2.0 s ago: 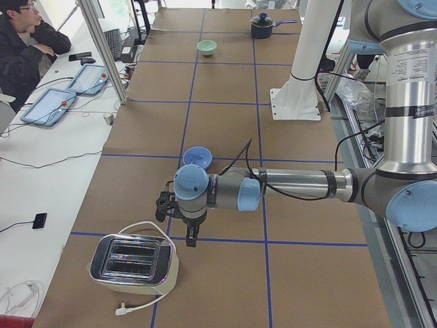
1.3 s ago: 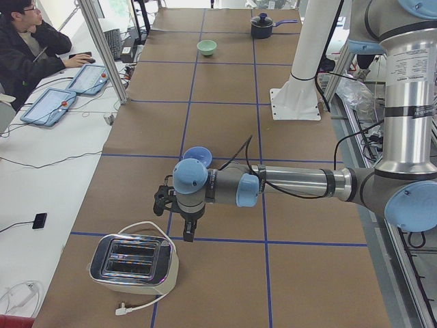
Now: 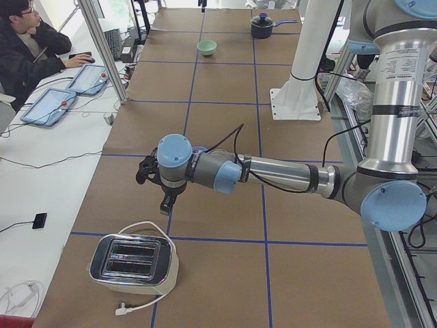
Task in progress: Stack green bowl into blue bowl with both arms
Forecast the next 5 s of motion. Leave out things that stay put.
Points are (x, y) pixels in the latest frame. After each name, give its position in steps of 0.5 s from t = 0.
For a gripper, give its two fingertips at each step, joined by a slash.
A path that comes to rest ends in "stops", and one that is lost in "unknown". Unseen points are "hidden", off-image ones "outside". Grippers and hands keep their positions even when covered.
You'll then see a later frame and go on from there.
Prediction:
blue bowl: (197, 159) hidden (197, 159) (198, 159) (198, 158) (195, 141) (196, 125) (203, 113) (210, 102) (214, 96) (213, 97)
robot's left gripper: (173, 198)/(183, 178) (184, 187)/(192, 170) (187, 179)/(194, 165) (186, 176)/(190, 168) (189, 171)/(191, 165) (190, 160)/(190, 159) (194, 133)/(194, 132) (207, 111)/(208, 110) (211, 105)/(211, 104) stops

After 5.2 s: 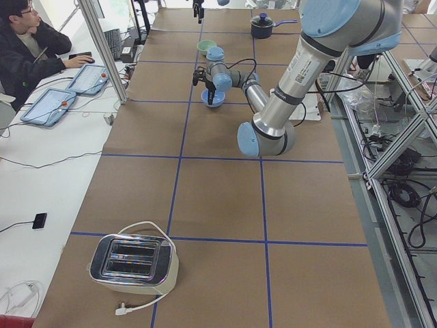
green bowl: (207, 48) (207, 48) (207, 48) (207, 48) (207, 48) (207, 48) (208, 48) (203, 53) (197, 59) (201, 74) (208, 89)
robot's left gripper: (210, 104)/(211, 99) (197, 113)/(200, 100) (168, 147)/(177, 133) (147, 209)/(163, 191) (158, 245)/(172, 221) (160, 247)/(174, 223) (163, 249)/(176, 225) (163, 249)/(176, 224) (165, 249)/(175, 224) stops
robot's right gripper: (199, 25)/(195, 19) (199, 25)/(195, 19) (202, 25)/(198, 19) (207, 30)/(202, 24) (206, 40)/(201, 34) (206, 47)/(201, 42) (204, 46)/(204, 46) (201, 44)/(201, 44) (196, 56)/(196, 56) (202, 78)/(202, 77) (209, 86)/(209, 86)

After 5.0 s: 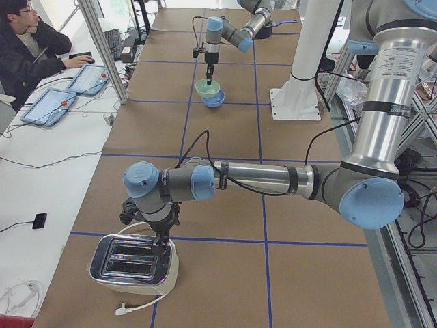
green bowl: (208, 89) (211, 92) (212, 93) stops
robot's right gripper: (208, 86)/(209, 86) (211, 88)/(211, 88) (212, 89)/(212, 88) (212, 89)/(212, 88) (213, 89)/(213, 89) (213, 90)/(213, 89) (212, 91)/(213, 88) (200, 78)/(201, 71) (187, 47)/(186, 40) (189, 24)/(187, 17) (207, 9)/(205, 3)

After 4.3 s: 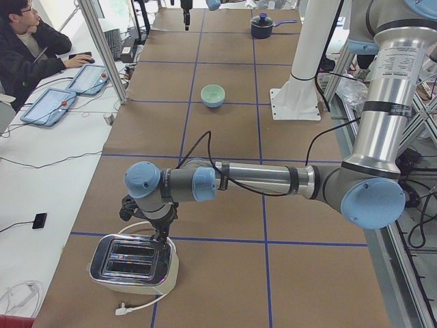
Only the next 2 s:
robot's left gripper: (167, 245)/(176, 220) (164, 244)/(174, 219) (167, 244)/(177, 219) (172, 243)/(182, 218) (176, 243)/(186, 218)
robot's right gripper: (186, 35)/(185, 28) (197, 15)/(195, 8) (214, 8)/(213, 1) stops

